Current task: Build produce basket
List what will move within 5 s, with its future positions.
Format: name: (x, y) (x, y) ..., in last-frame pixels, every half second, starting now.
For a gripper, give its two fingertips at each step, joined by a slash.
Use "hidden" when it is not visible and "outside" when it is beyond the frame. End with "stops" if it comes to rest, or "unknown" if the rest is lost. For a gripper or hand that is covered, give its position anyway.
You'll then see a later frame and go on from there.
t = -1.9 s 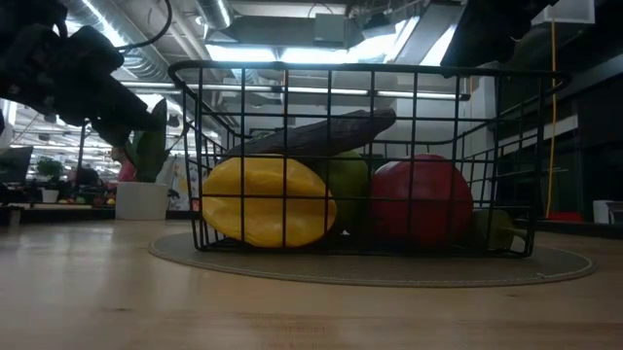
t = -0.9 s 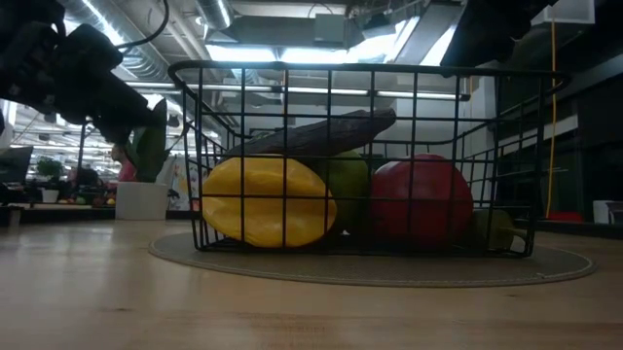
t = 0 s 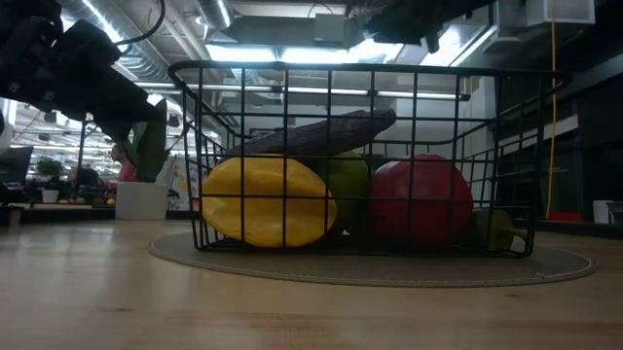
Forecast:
robot's left gripper: (161, 111)/(147, 96) (161, 108)/(147, 92) (161, 108)/(147, 92) (161, 108)/(147, 92) (161, 108)/(147, 92) (161, 108)/(147, 92) (161, 107)/(147, 91) (161, 107)/(147, 91) (161, 107)/(147, 91) (161, 97)/(146, 80) (161, 97)/(146, 80)
robot's right gripper: (366, 32)/(370, 39) (324, 35)/(329, 40) (328, 134)/(331, 135) (312, 186)/(316, 185) (305, 201)/(307, 198) (317, 206)/(318, 204) (332, 217)/(333, 215) (366, 219)/(365, 218) (359, 219)/(357, 219) (342, 179)/(342, 181) (358, 153)/(357, 158)

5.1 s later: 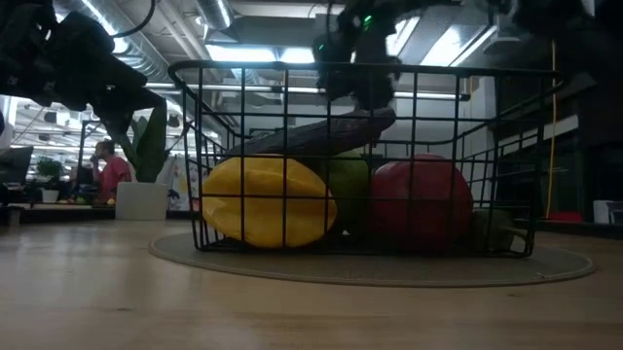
orange carrot with green leaves: hidden hidden hidden hidden hidden hidden hidden (362, 57) (377, 115) (391, 172) (391, 172)
robot's right gripper: (368, 143)/(367, 147) (341, 163)/(339, 163) (327, 157)/(331, 155) (344, 181)/(348, 178) (356, 215)/(355, 209) (370, 226)/(371, 223) (356, 126)/(358, 125) (358, 73)/(355, 82) (367, 104)/(366, 127) (356, 94)/(364, 101) (312, 49)/(328, 60)

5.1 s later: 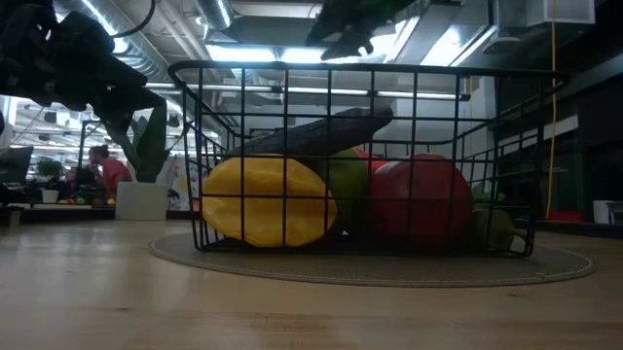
tapered yellow squash: hidden hidden hidden hidden hidden hidden (217, 205) (217, 205) hidden (281, 77) (363, 16)
robot's right gripper: (305, 44)/(320, 57) (264, 105)/(281, 114) (247, 159)/(272, 163) (252, 180)/(274, 181) (237, 186)/(256, 194) (221, 187)/(233, 189) (214, 198)/(226, 196) (215, 197)/(224, 196) (228, 165)/(237, 164) (272, 66)/(276, 78) outside/(353, 20)

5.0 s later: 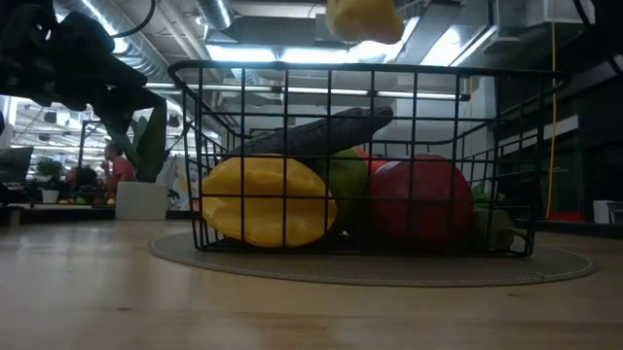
tapered yellow squash: (363, 16) (379, 22) (372, 107) (375, 116) stops
robot's right gripper: outside/(353, 20) outside/(367, 1) outside/(367, 3) outside/(357, 15) outside/(333, 18) (353, 10)/(349, 32) (389, 28)/(381, 48) (421, 58)/(414, 77) (454, 87)/(449, 107) (458, 62)/(444, 95) (488, 76)/(462, 105)

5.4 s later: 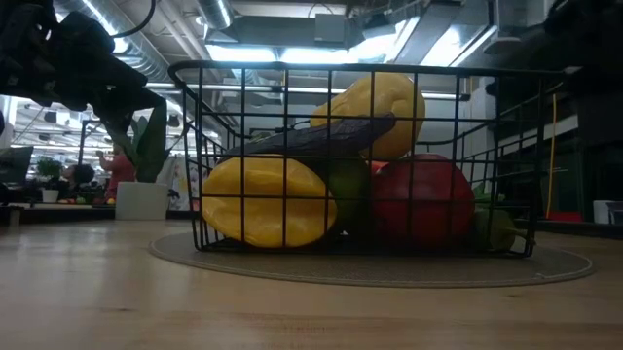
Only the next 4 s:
robot's right gripper: (513, 71)/(479, 96) (526, 62)/(489, 85) (526, 63)/(489, 88) (525, 63)/(488, 87) (504, 81)/(478, 98) stops

